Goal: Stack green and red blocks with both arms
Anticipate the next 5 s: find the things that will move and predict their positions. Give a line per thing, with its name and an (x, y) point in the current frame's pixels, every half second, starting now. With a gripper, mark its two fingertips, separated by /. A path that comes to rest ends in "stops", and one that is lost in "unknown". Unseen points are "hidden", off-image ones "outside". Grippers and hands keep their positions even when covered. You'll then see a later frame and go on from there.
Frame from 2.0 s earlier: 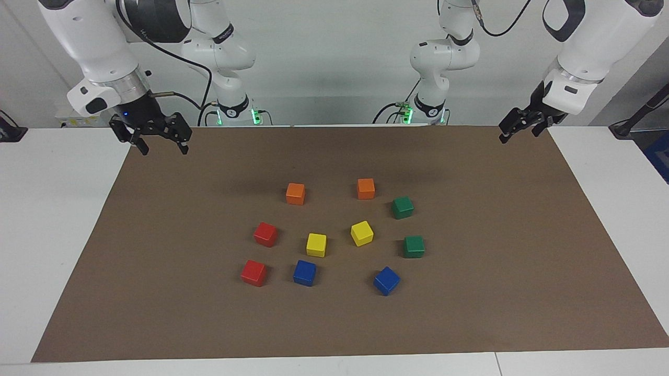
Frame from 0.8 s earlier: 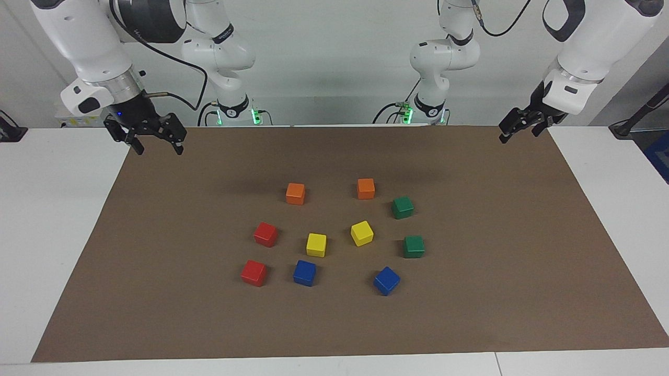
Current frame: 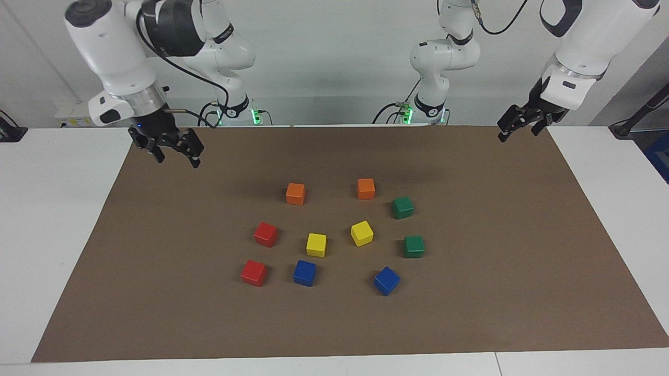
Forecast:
red block: (266, 234) (266, 234) (266, 234) (266, 234) (266, 235) (266, 235) (263, 236) (237, 232) (177, 222) (177, 225) (182, 230)
green block: (402, 207) (402, 207) (402, 207) (402, 207) (408, 208) (480, 210) (498, 213) (491, 216) stops
robot's left gripper: (488, 147)/(520, 142) (413, 189)/(443, 185) (393, 202)/(420, 199) (383, 210)/(408, 207) (398, 213)/(412, 210) (476, 211)/(493, 213) (484, 214)/(501, 218) (481, 216)/(501, 220) (460, 226)/(490, 222) (403, 243)/(432, 238) (403, 252)/(431, 247)
robot's right gripper: (198, 178)/(226, 187) (232, 206)/(256, 218) (235, 212)/(260, 224) (243, 223)/(268, 234) (247, 227)/(272, 239) (253, 230)/(277, 241) (258, 234)/(272, 241) (204, 225)/(220, 229) (167, 221)/(184, 223) (167, 224)/(184, 223) (166, 224)/(195, 222)

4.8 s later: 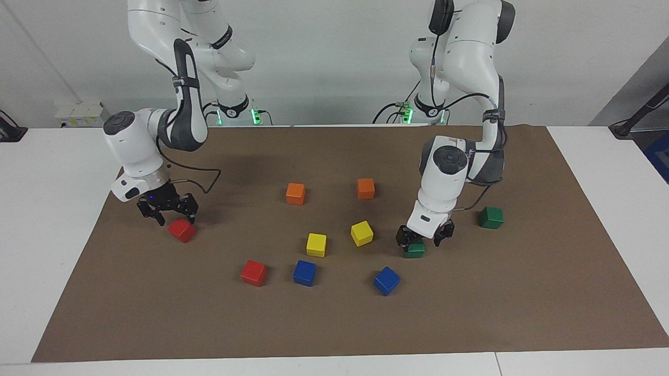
red block: (254, 273) (254, 273) (254, 273) (253, 274) (254, 275) (250, 274) (231, 267) (172, 240) (171, 232) stops
green block: (414, 247) (417, 247) (446, 236) (498, 221) (504, 219) (507, 214) stops
robot's left gripper: (407, 250)/(435, 245) (404, 251)/(425, 248) (448, 233)/(465, 233) (494, 220)/(512, 222) (493, 217)/(510, 220) (497, 210)/(514, 213) (494, 213)/(511, 216) (492, 213)/(509, 215) (484, 212)/(513, 216) (499, 193)/(533, 198) (517, 147)/(555, 151)
robot's right gripper: (164, 224)/(191, 222) (177, 223)/(208, 225) (213, 252)/(242, 262) (228, 268)/(256, 280) (239, 273)/(268, 284) (244, 277)/(265, 284) (227, 270)/(243, 276) (159, 233)/(175, 238) (159, 227)/(173, 233) (169, 231)/(184, 237) (171, 231)/(185, 237)

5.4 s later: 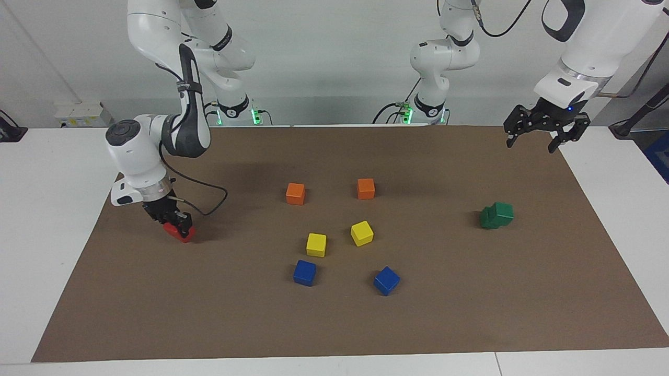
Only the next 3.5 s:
robot's right gripper: (170, 229)/(184, 235) (169, 227)/(187, 234) (164, 222)/(188, 231) (153, 181)/(184, 188) (154, 152)/(190, 151) (147, 138)/(183, 137) stops

